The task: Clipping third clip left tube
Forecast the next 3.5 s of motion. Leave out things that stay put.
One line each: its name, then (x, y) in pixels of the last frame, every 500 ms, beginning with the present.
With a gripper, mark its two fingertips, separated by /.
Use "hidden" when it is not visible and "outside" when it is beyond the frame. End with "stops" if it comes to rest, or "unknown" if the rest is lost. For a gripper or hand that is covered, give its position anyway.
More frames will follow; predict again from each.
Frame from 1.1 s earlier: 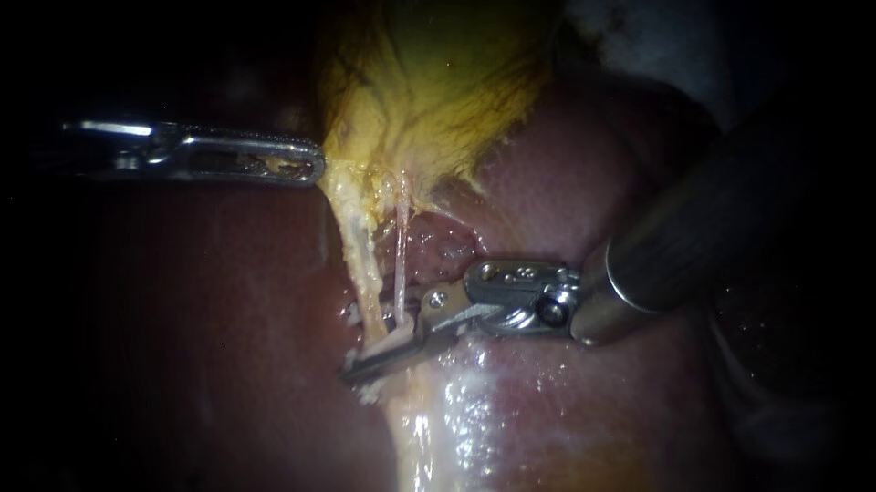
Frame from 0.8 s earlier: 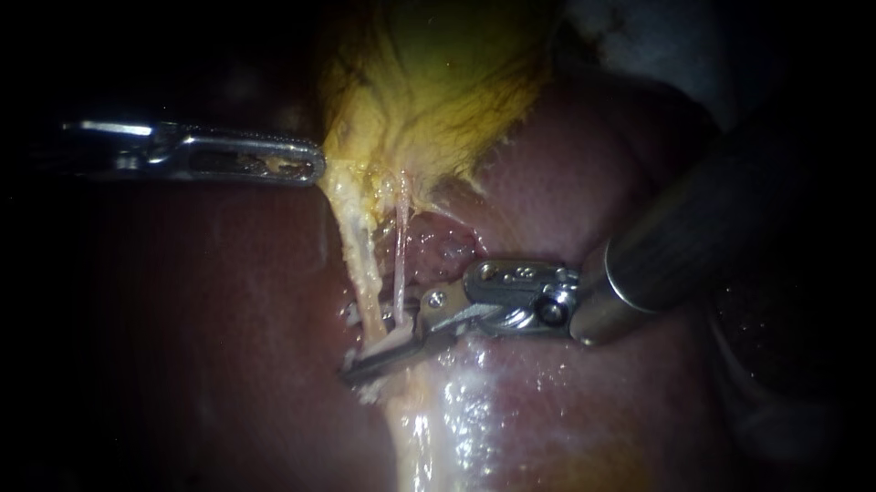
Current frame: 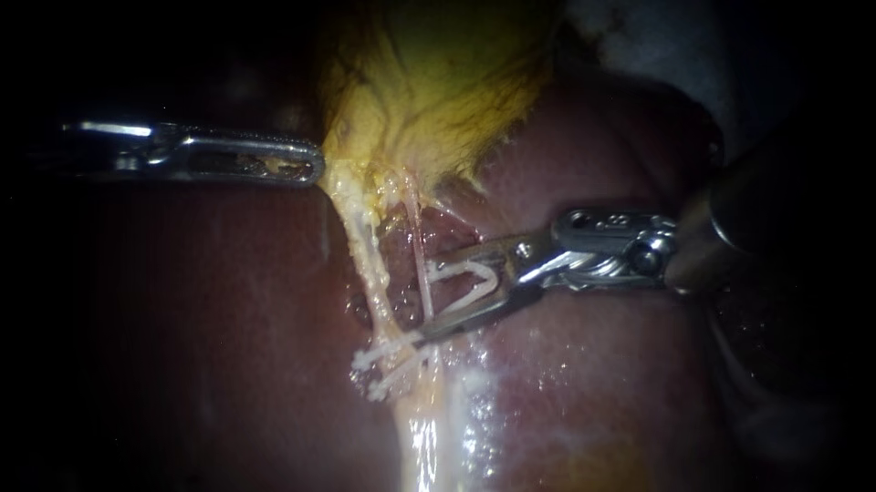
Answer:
white surgical clip: (461, 287) (466, 287) (438, 313) (413, 307) (392, 301) (377, 295) (361, 289) (352, 286)
right gripper: (409, 342)/(428, 267) (434, 339)/(426, 271) (409, 365)/(394, 299) (385, 353)/(371, 302) (363, 341)/(350, 302) (342, 328)/(334, 298) (322, 315)/(317, 294) (309, 307)/(307, 291)

